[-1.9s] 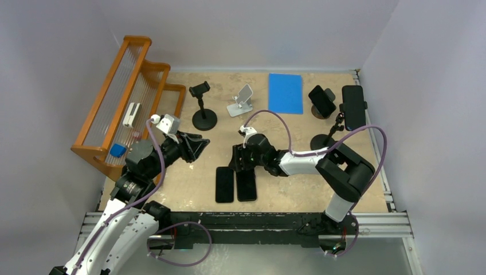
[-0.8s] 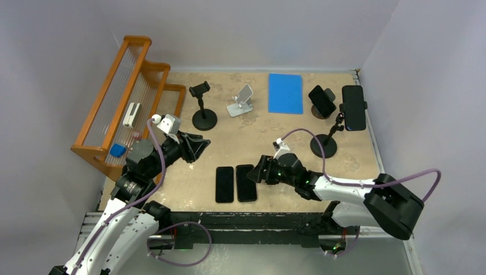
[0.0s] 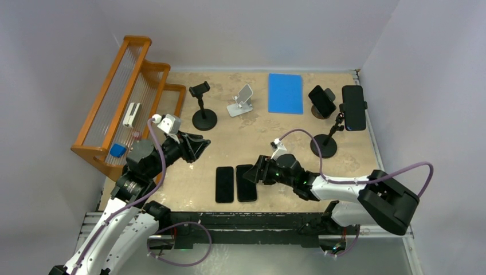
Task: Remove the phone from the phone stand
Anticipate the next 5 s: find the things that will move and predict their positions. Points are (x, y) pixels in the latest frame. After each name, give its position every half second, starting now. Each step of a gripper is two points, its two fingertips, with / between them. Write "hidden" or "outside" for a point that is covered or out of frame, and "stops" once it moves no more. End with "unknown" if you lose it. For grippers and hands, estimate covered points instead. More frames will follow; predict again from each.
robot's left gripper: (203, 136)/(210, 140) (204, 136)/(210, 140) (204, 136)/(210, 140) (204, 136)/(210, 140) (204, 136)/(210, 140) (204, 136)/(210, 140) (206, 137)/(212, 141) (209, 138)/(214, 143) (210, 140)/(215, 145) (212, 141)/(217, 146) (231, 132)/(236, 137)
robot's right gripper: (244, 175)/(254, 176) (246, 179)/(257, 179) (236, 184)/(246, 183) (241, 166)/(254, 164) (242, 132)/(262, 129) (245, 101)/(269, 99) (293, 73)/(319, 79) (319, 71)/(341, 82) (323, 77)/(347, 89) (333, 82)/(353, 94) (339, 91)/(359, 99)

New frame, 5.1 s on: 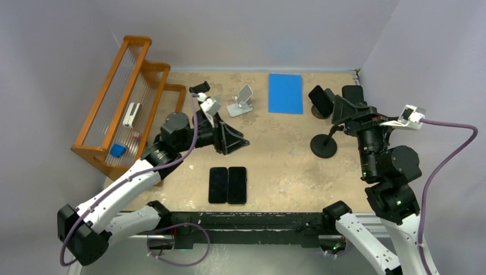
black phone: (354, 108) (354, 108) (354, 108) (354, 108) (354, 108) (354, 108) (354, 108) (354, 108) (355, 108) (350, 110) (336, 112)
black clamp phone stand with round base: (333, 133) (333, 133) (333, 133) (333, 133) (333, 133) (333, 133) (333, 133) (333, 133) (334, 132) (330, 133) (317, 136)
robot's left gripper: (243, 134)/(248, 141) (272, 110)/(281, 122) (315, 110)/(321, 122) (331, 115)/(339, 124) (338, 117)/(345, 123) (347, 119)/(354, 124) (347, 121)/(354, 123) (352, 119)/(357, 120) (352, 121)/(355, 122) (347, 122)/(349, 122) (335, 123)/(338, 124)
robot's right gripper: (337, 94)/(358, 101) (336, 103)/(357, 108) (338, 105)/(358, 110) stops

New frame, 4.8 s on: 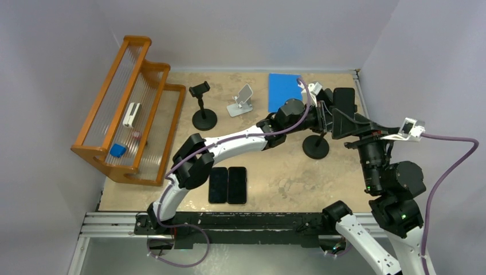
black phone: (343, 111) (321, 114) (299, 117) (278, 119) (267, 120) stops
black clamp phone stand with round base: (324, 134) (304, 138) (284, 142) (263, 145) (259, 146) stops
robot's left gripper: (340, 122)/(343, 123) (320, 123)/(323, 124) (295, 128)/(297, 128) (275, 130)/(278, 130) (265, 132)/(267, 132) (263, 135)/(264, 135) (262, 136)/(265, 136) (255, 136)/(262, 136) (244, 116)/(257, 119) (251, 113)/(258, 115) (257, 109)/(260, 111)
robot's right gripper: (337, 108)/(357, 112) (336, 105)/(355, 108) (313, 95)/(330, 96) (297, 83)/(315, 87) (293, 103)/(312, 107) (290, 114)/(308, 115) (278, 117)/(296, 114) (278, 118)/(295, 115) (283, 118)/(302, 116) (284, 121)/(303, 117) (279, 122)/(298, 118)

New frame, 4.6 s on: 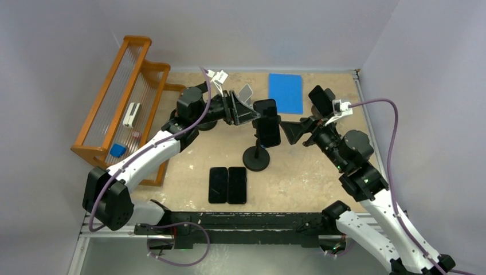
robot's right gripper: (281, 121)/(300, 118) (279, 122)/(297, 117) (278, 121)/(296, 117) (272, 123)/(289, 119) (270, 124)/(287, 120) (254, 131)/(277, 128) (251, 133)/(276, 130) (252, 136)/(276, 131) (253, 136)/(277, 129) (253, 134)/(276, 128) (252, 134)/(273, 128)

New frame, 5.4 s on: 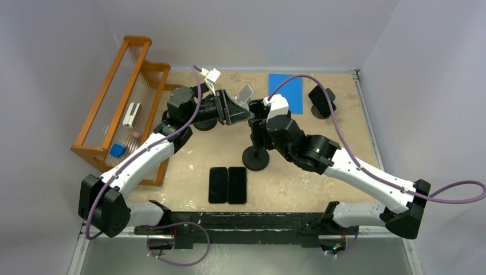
robot's left gripper: (250, 113)/(254, 114) (250, 123)/(253, 124) (251, 125)/(253, 126) (252, 125)/(253, 125) (252, 124)/(253, 124) (252, 124)/(253, 125) stops

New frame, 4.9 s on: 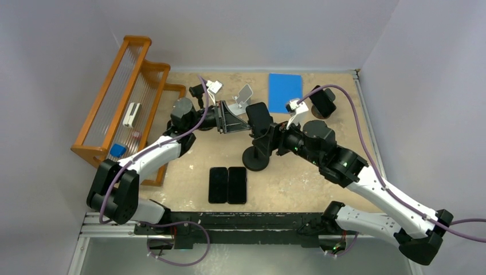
black phone: (261, 125) (256, 118) (252, 110) (247, 103) (241, 104) (238, 107) (236, 109) (234, 113) (231, 121) (225, 135) (219, 149)
robot's left gripper: (250, 126)/(250, 126) (248, 129)/(250, 130) (234, 118)/(238, 124) (218, 105)/(226, 115) (224, 101)/(231, 108) (230, 104)/(234, 107) (234, 109)/(235, 110) (233, 111)/(234, 112) (228, 117)/(229, 119) (217, 146)/(217, 148) (216, 150)/(216, 152)
robot's right gripper: (254, 140)/(270, 134) (253, 138)/(268, 130) (256, 123)/(272, 113) (238, 119)/(258, 109) (229, 121)/(250, 111) (227, 124)/(248, 115) (224, 126)/(245, 117) (223, 129)/(244, 119) (224, 141)/(245, 124) (247, 163)/(253, 143) (226, 173)/(228, 157)

